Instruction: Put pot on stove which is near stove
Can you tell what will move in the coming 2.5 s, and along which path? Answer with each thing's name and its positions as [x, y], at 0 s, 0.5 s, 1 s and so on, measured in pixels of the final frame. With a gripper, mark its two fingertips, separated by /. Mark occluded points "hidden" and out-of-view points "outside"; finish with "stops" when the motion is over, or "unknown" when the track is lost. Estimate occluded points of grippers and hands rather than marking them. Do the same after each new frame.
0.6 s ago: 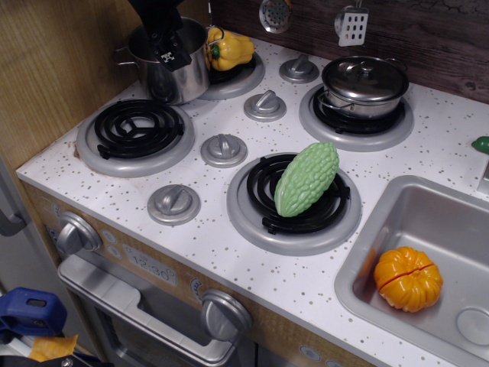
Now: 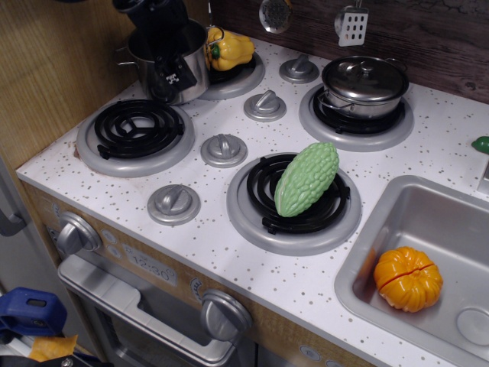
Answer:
tall open steel pot: [170, 60] [170, 60] [168, 60] [162, 57] [144, 60] [139, 72]
black robot gripper: [182, 91]/[164, 54] [173, 97]/[164, 61] [172, 84]/[169, 76] [170, 82]/[167, 74] [157, 78]/[154, 71] [155, 89]/[152, 83]

